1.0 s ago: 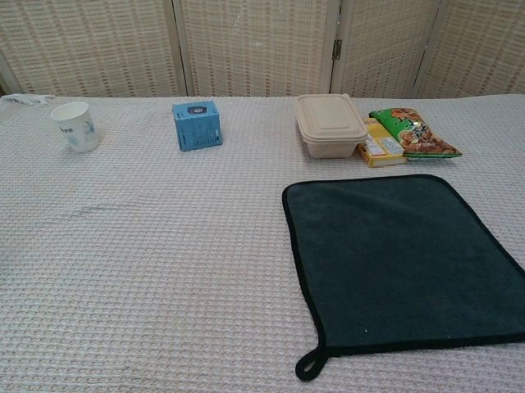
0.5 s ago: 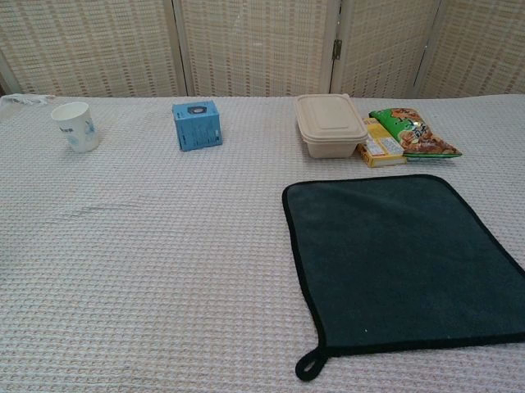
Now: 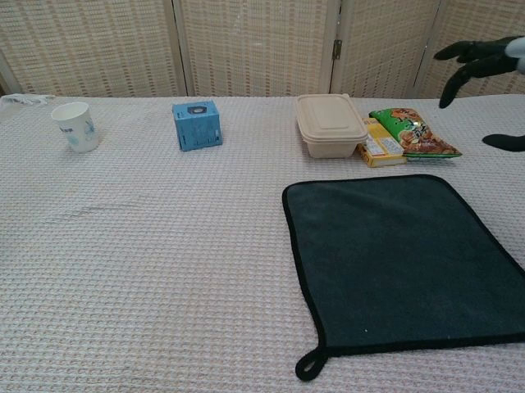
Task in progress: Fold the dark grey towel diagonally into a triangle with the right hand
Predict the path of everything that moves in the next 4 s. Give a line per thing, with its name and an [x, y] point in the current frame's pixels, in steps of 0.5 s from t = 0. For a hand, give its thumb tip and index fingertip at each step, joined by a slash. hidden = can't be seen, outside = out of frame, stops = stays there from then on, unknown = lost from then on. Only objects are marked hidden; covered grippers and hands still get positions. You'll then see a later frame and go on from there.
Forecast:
dark grey towel with yellow underside: [408, 264] [408, 264] [408, 264] [408, 264] [411, 266] [423, 275] [440, 281] [446, 284] [447, 284]
five-fingered robot hand: [484, 140]/[442, 106] [315, 163]/[292, 143] [298, 188]/[280, 175] [307, 194]/[294, 185] [342, 199]/[335, 191] [422, 237]/[420, 227] [508, 292]/[507, 284] [523, 308]/[523, 301] outside

